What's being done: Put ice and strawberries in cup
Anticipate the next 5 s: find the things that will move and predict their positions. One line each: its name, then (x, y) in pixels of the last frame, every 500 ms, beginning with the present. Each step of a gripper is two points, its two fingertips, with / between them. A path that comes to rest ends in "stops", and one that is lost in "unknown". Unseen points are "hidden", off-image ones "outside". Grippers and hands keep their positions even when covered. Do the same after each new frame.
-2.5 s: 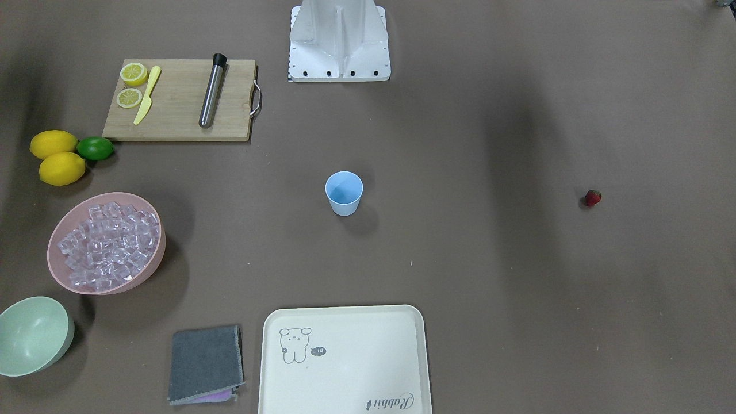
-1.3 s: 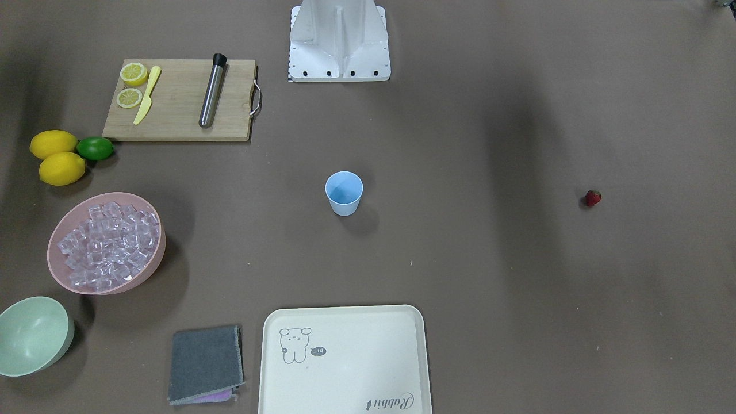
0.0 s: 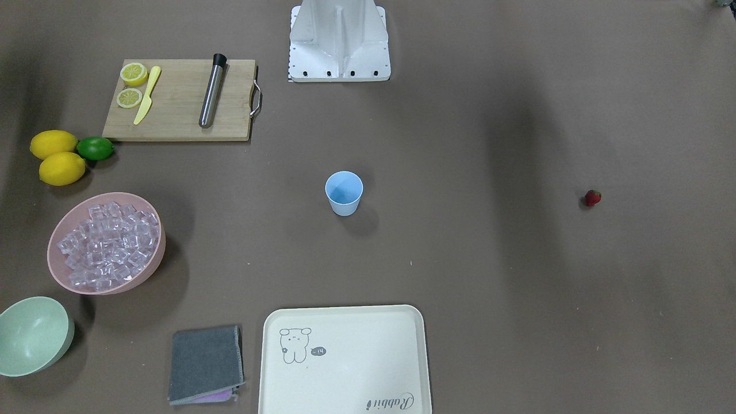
black robot gripper: outside outside outside outside outside outside outside outside outside (126, 213)/(110, 206) (141, 226)/(124, 219)

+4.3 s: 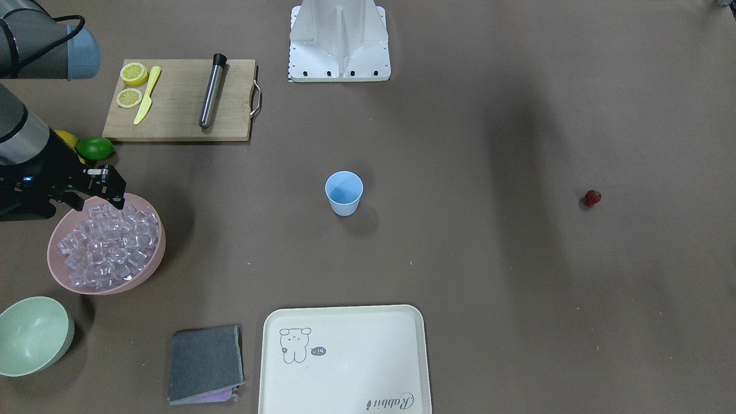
black robot gripper: (121, 208)/(106, 201) (135, 222)/(119, 214) (150, 235)/(132, 226) (151, 234)/(133, 226) (153, 233)/(134, 225) (154, 232)/(135, 224) (153, 232)/(135, 224) (153, 231)/(135, 224) (152, 230)/(135, 224) (157, 226)/(140, 220) (162, 221)/(146, 216)

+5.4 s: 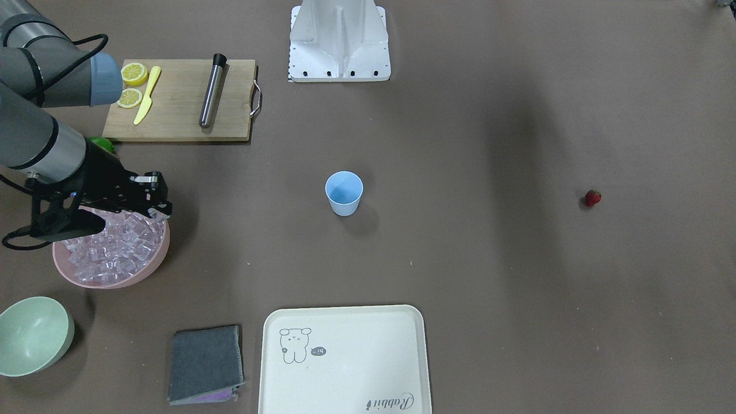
clear ice cube: (158, 215) (233, 194) (309, 173) (331, 177) (338, 190) (343, 199) stops
black robot gripper: (167, 217)/(151, 212) (242, 196)/(226, 190) (317, 175)/(302, 169) (341, 174)/(325, 168) (349, 180)/(332, 173) (337, 186)/(319, 178) (264, 195)/(247, 186) (192, 204)/(174, 195) (151, 213)/(133, 204) (146, 225)/(128, 216) (141, 236)/(123, 227)

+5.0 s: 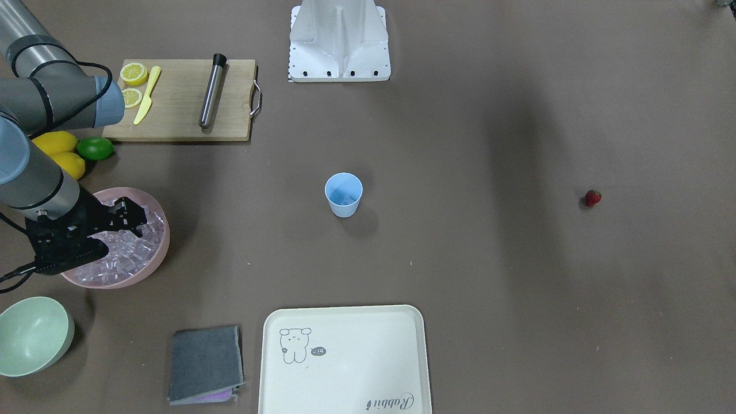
clear ice cube: (149, 239) (149, 239) (149, 240) (148, 241) (143, 243) (135, 243) (142, 233) (151, 222) (233, 199) (315, 177) (335, 180)
black robot gripper: (140, 237)/(123, 228) (145, 246)/(128, 235) (148, 246)/(131, 235) (151, 245)/(134, 235) (149, 245)/(133, 237) (143, 246)/(129, 238) (151, 235)/(136, 229) (159, 225)/(144, 219) (242, 203)/(226, 198) (324, 181)/(308, 176) (347, 179)/(329, 173)

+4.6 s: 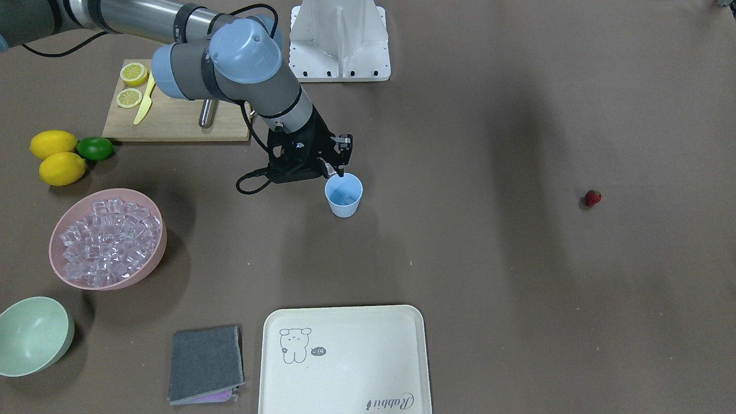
clear ice cube: (332, 173) (336, 182) (340, 192) (342, 197) stops
black robot gripper: (342, 176)/(325, 171) (348, 180)/(330, 174) (355, 184)/(334, 176) (321, 189)/(298, 180) (242, 195)/(221, 185) (164, 200)/(144, 191) (127, 205)/(107, 196) (147, 209)/(127, 199) (149, 219)/(130, 209) (146, 231)/(126, 220) (143, 242)/(122, 232)

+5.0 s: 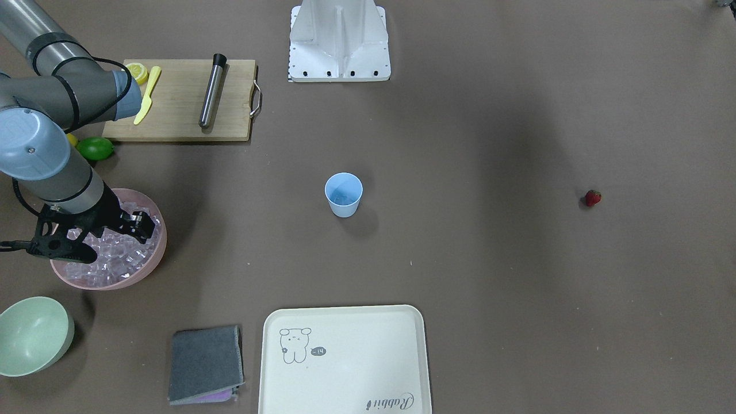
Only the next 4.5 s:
clear ice cube: (131, 232) (131, 232) (130, 233) (128, 234) (127, 233) (128, 230) (167, 216) (259, 189) (315, 176) (329, 180)
black robot gripper: (143, 243)/(122, 232) (143, 241)/(122, 232) (143, 240)/(121, 231) (140, 239)/(120, 231) (138, 237)/(120, 230) (138, 233)/(121, 227) (176, 220)/(160, 214) (269, 193)/(252, 188) (325, 180)/(308, 175) (337, 183)/(322, 178)

